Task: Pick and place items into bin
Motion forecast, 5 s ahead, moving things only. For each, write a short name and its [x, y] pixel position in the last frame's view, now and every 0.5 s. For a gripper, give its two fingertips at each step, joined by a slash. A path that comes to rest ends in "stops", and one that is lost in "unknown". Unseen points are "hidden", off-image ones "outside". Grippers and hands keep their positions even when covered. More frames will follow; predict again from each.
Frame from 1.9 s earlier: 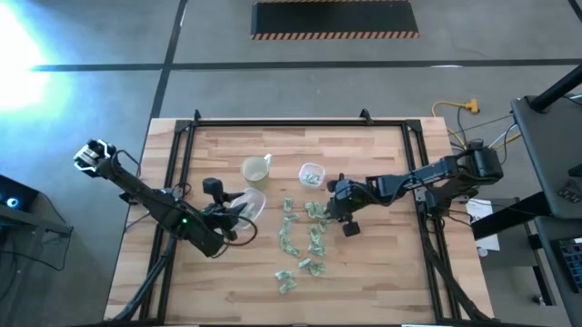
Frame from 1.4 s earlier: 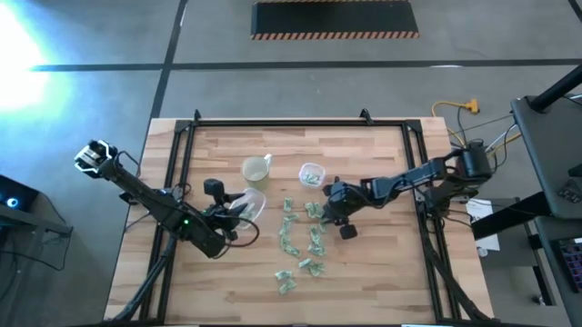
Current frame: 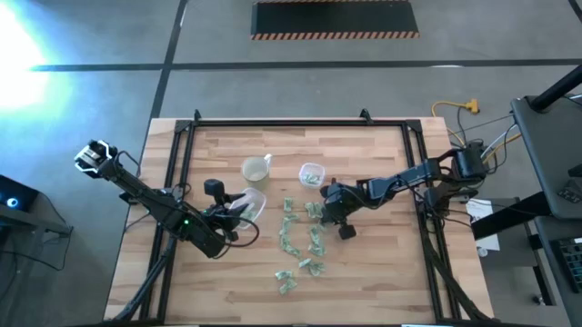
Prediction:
green wrapped candy: [322, 224] [315, 210] [313, 177] stops
robot's left gripper: [245, 194]/[247, 202] [245, 195]/[247, 202] [245, 195]/[248, 203] [245, 195]/[248, 203] [250, 202]/[252, 211] [270, 215]/[270, 223] [288, 206]/[288, 214] [298, 215]/[297, 223] [296, 213]/[296, 221] stops
robot's right gripper: [322, 222]/[322, 222] [313, 203]/[313, 203] [316, 172]/[316, 172] [318, 171]/[318, 169] [317, 177]/[317, 170] [322, 184]/[323, 179] [331, 193]/[331, 188] stops

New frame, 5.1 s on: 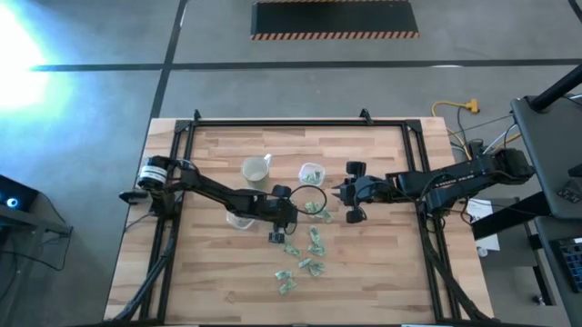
robot's left gripper: [294, 217]/[294, 218] [300, 216]/[300, 216] [279, 213]/[279, 213] [253, 209]/[253, 210] [241, 207]/[241, 208] [241, 203]/[242, 207] stops
robot's right gripper: [333, 193]/[333, 189] [333, 193]/[333, 189] [334, 193]/[334, 190] [334, 194]/[334, 190] [334, 194]/[334, 190] [335, 194]/[335, 190] [336, 212]/[336, 209] [331, 218]/[330, 212] [328, 219]/[327, 209] [328, 218]/[327, 211] [328, 214]/[328, 214]

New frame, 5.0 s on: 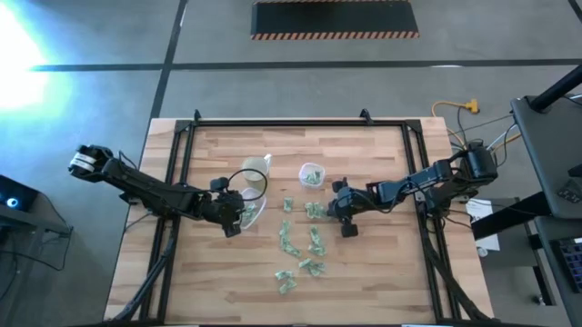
green wrapped candy: [326, 213] [324, 211] [316, 177] [315, 173] [312, 176] stops
robot's left gripper: [243, 202]/[245, 209] [243, 202]/[245, 209] [245, 203]/[247, 209] [246, 203]/[248, 209] [247, 203]/[249, 209] [262, 203]/[263, 211] [284, 205]/[284, 212] [292, 202]/[292, 209] [289, 201]/[289, 207] stops
robot's right gripper: [328, 214]/[328, 214] [324, 212]/[324, 212] [316, 177]/[316, 177] [316, 172]/[316, 172] [316, 174]/[316, 170] [315, 178]/[316, 172] [315, 182]/[315, 177] [322, 184]/[322, 178] [326, 187]/[327, 182] stops

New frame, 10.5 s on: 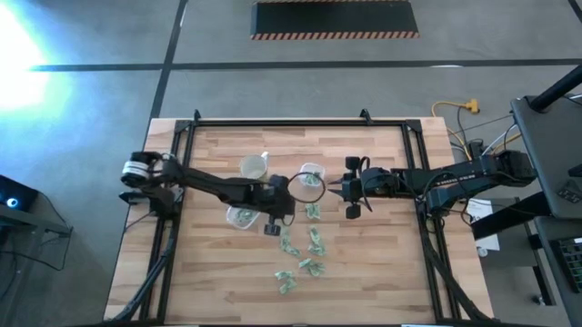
robot's left gripper: [290, 209]/[290, 209] [263, 209]/[263, 209] [248, 204]/[248, 205] [248, 203]/[248, 203] [247, 198]/[248, 203] [248, 196]/[250, 205] stops
robot's right gripper: [329, 189]/[329, 185] [330, 190]/[330, 186] [330, 190]/[330, 186] [330, 191]/[331, 187] [330, 206]/[330, 202] [326, 217]/[325, 213] [319, 221]/[317, 214] [315, 223]/[312, 213] stops

